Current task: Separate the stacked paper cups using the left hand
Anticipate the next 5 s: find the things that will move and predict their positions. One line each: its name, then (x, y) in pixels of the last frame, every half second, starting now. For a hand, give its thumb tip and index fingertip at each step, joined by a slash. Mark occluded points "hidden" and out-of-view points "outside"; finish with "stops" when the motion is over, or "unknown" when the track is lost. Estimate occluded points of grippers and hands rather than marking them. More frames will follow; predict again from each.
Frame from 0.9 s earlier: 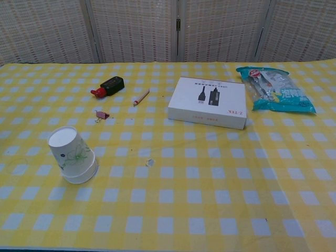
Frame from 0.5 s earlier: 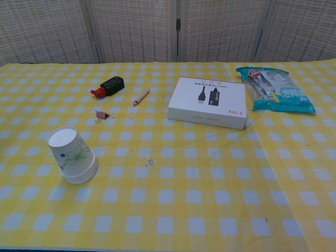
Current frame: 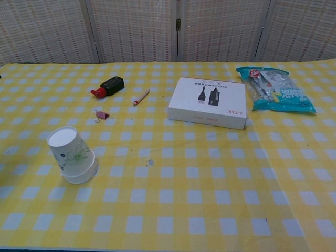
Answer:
white paper cup with green flower print: (72, 152) (72, 152) (72, 152) (72, 152) (72, 152) (72, 152) (71, 149) (64, 130) (29, 109) (25, 142) (36, 156)
left robot hand: outside (23, 142)/(66, 104) (42, 150)/(80, 119) (55, 154)/(90, 127) (58, 152)/(90, 128) (55, 151)/(84, 130) (53, 146)/(79, 128) (44, 127)/(71, 107) (5, 106)/(34, 83) (4, 140)/(31, 119) (18, 154)/(44, 134)

